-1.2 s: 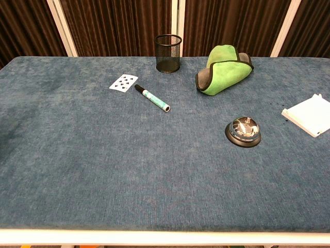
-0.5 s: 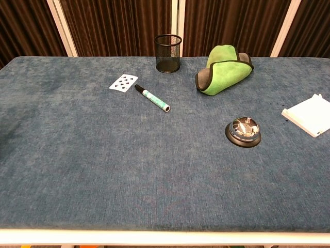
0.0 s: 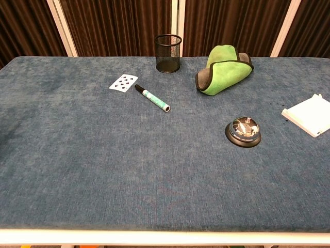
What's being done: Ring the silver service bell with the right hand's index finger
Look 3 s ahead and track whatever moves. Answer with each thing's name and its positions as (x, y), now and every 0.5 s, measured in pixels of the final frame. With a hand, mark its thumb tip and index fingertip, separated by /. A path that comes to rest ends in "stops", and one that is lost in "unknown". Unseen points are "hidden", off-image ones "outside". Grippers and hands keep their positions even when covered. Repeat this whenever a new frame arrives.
right robot hand: outside (311, 112)/(283, 89) (292, 132)/(255, 111) (285, 136)/(249, 115) stops

